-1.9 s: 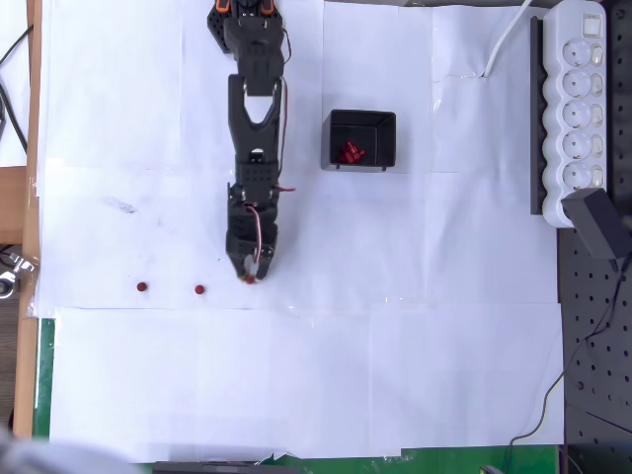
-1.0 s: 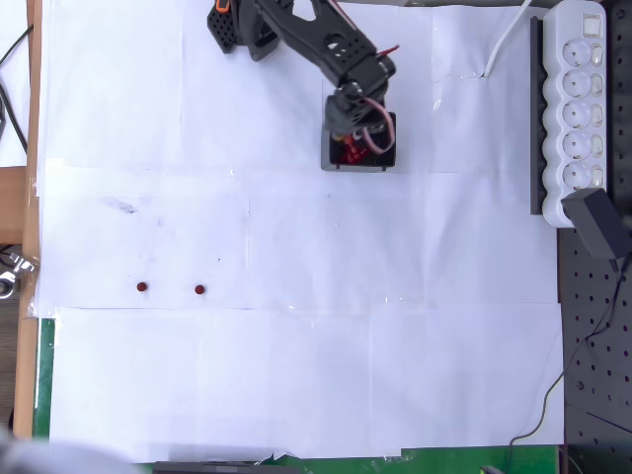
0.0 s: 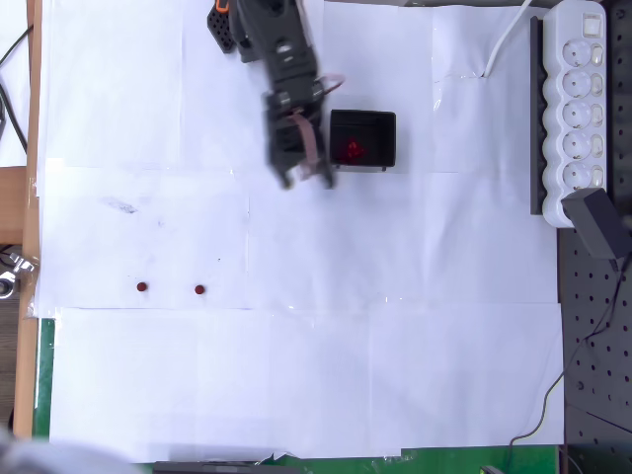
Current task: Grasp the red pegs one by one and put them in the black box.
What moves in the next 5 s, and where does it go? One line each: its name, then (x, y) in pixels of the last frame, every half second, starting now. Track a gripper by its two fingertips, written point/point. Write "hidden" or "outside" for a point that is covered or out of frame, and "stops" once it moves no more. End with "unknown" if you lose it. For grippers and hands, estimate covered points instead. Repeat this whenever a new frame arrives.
red peg: (199, 289) (199, 289) (199, 289) (199, 289) (199, 289) (199, 289) (201, 285) (229, 255) (293, 196) (357, 137) hidden
black robot gripper: (287, 186)/(331, 186) (227, 221)/(264, 227) (209, 256)/(242, 263) (196, 275)/(227, 282) (189, 282)/(219, 289) (188, 287)/(214, 294) (191, 285)/(210, 289) (222, 253)/(237, 255) (286, 193)/(300, 195) (350, 133)/(363, 135) (335, 157)/(374, 162)

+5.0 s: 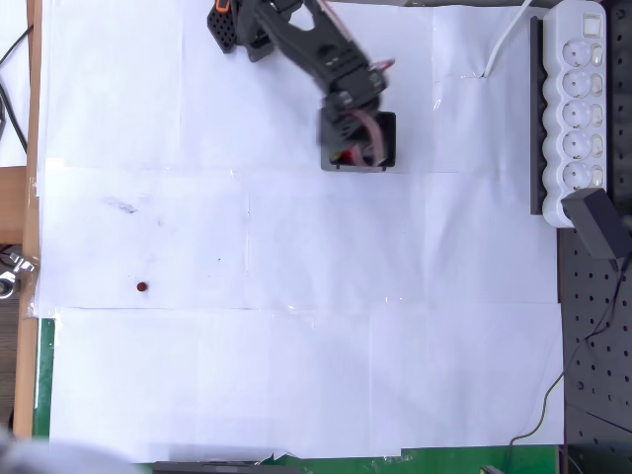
red peg: (141, 286) (141, 286) (141, 286) (141, 286) (141, 286) (142, 287) (158, 279) (233, 236) (333, 150) (359, 138) (357, 142)
black robot gripper: (335, 157)/(374, 162) (182, 230)/(217, 244) (148, 252)/(175, 267) (137, 274)/(162, 286) (134, 281)/(158, 293) (135, 284)/(156, 293) (151, 276)/(166, 281) (227, 231)/(241, 234) (326, 148)/(340, 148) (345, 136)/(363, 137) (269, 154)/(303, 156)

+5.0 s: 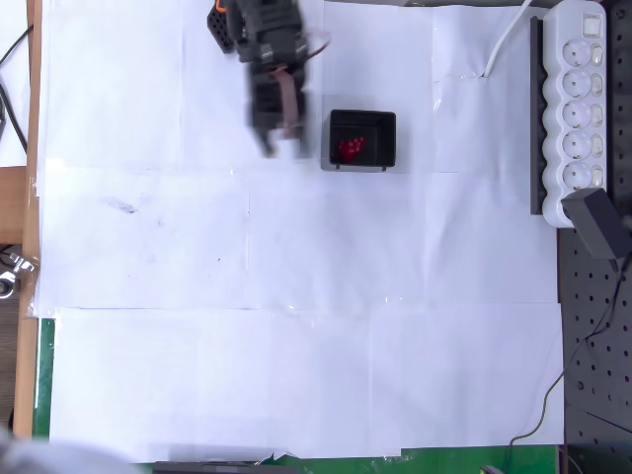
black robot gripper: (269, 154)/(303, 156) (240, 113)/(251, 115) stops

